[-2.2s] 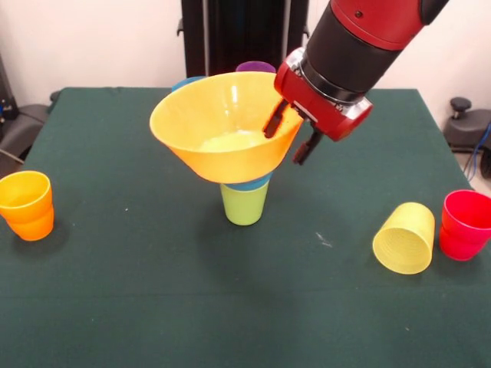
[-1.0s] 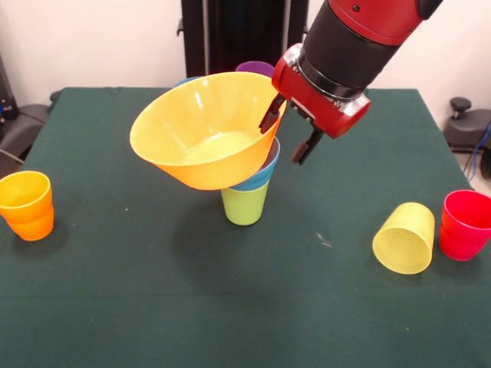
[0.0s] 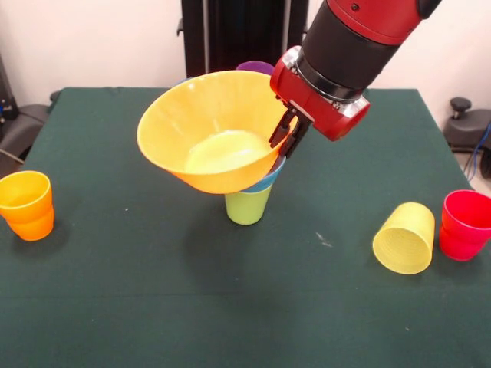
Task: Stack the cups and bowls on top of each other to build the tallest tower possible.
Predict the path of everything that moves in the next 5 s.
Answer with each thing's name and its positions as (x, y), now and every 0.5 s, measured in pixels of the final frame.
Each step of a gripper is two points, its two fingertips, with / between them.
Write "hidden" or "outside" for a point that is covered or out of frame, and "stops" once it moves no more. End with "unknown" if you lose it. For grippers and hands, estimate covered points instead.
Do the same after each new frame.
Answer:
large orange bowl: (217, 131) (217, 130) (221, 128) (232, 124) (233, 118) (234, 117) (234, 118) (242, 118) (255, 117) (254, 120) (249, 123)
small blue ridged bowl: (252, 163) (251, 162) (249, 159) (243, 160) stops
gripper: (279, 153)/(279, 153) (278, 151)/(278, 151) (277, 147)/(277, 147) (283, 140)/(283, 140) (288, 129)/(288, 129) (288, 127)/(288, 127) (288, 129)/(288, 129) (300, 129)/(300, 129) (310, 128)/(310, 128) (308, 134)/(308, 134) (303, 139)/(303, 139)

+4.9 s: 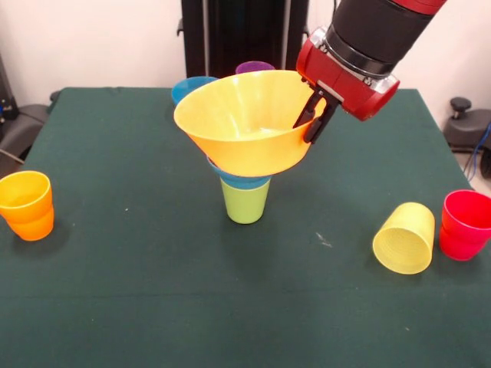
large orange bowl: (250, 123) (244, 122) (240, 121) (238, 120) (235, 120) (232, 121) (232, 121) (228, 121) (221, 120) stops
gripper: (304, 138)/(304, 138) (297, 136)/(297, 136) (294, 135)/(294, 135) (292, 135)/(292, 135) (288, 135)/(288, 135) (284, 136)/(284, 136) (285, 136)/(285, 136) (289, 141)/(279, 134) (295, 152)/(271, 131) stops

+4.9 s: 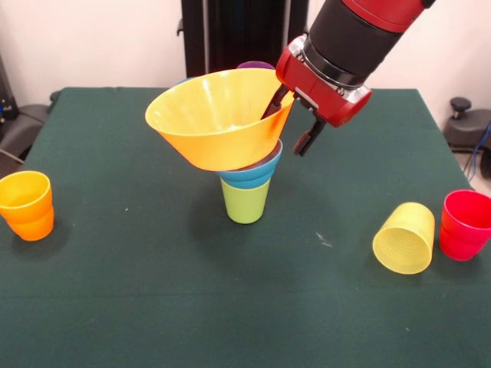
large orange bowl: (221, 120) (219, 118) (215, 117) (213, 117) (157, 108) (163, 121) (175, 127) (172, 128) stops
small blue ridged bowl: (247, 159) (247, 159) (245, 158) (244, 158) (197, 159) (191, 161) stops
light green cup: (245, 193) (245, 193) (245, 192) (244, 192) (222, 183) (222, 186) (226, 188) (223, 190) stops
gripper: (293, 151)/(270, 130) (293, 148)/(270, 126) (295, 128)/(273, 106) (296, 124)/(274, 101) (296, 125)/(274, 101) (298, 147)/(273, 125) (301, 165)/(274, 144) (293, 179)/(266, 160) (284, 173)/(259, 154) (279, 171)/(255, 153) (274, 171)/(250, 152)

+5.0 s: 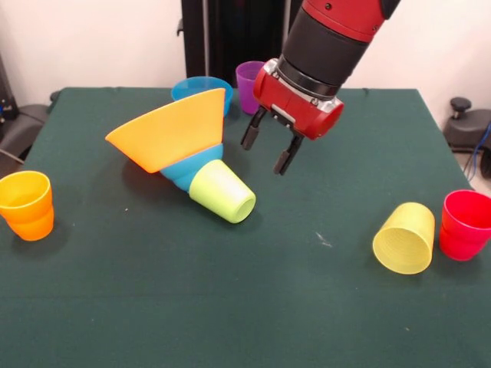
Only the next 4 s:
gripper: (274, 171)/(250, 152) (272, 170)/(248, 151) (258, 176)/(234, 158) (245, 168)/(222, 150) (245, 165)/(223, 147) (246, 170)/(223, 152) (247, 171)/(223, 154) (237, 163)/(237, 163) (243, 167)/(232, 160)

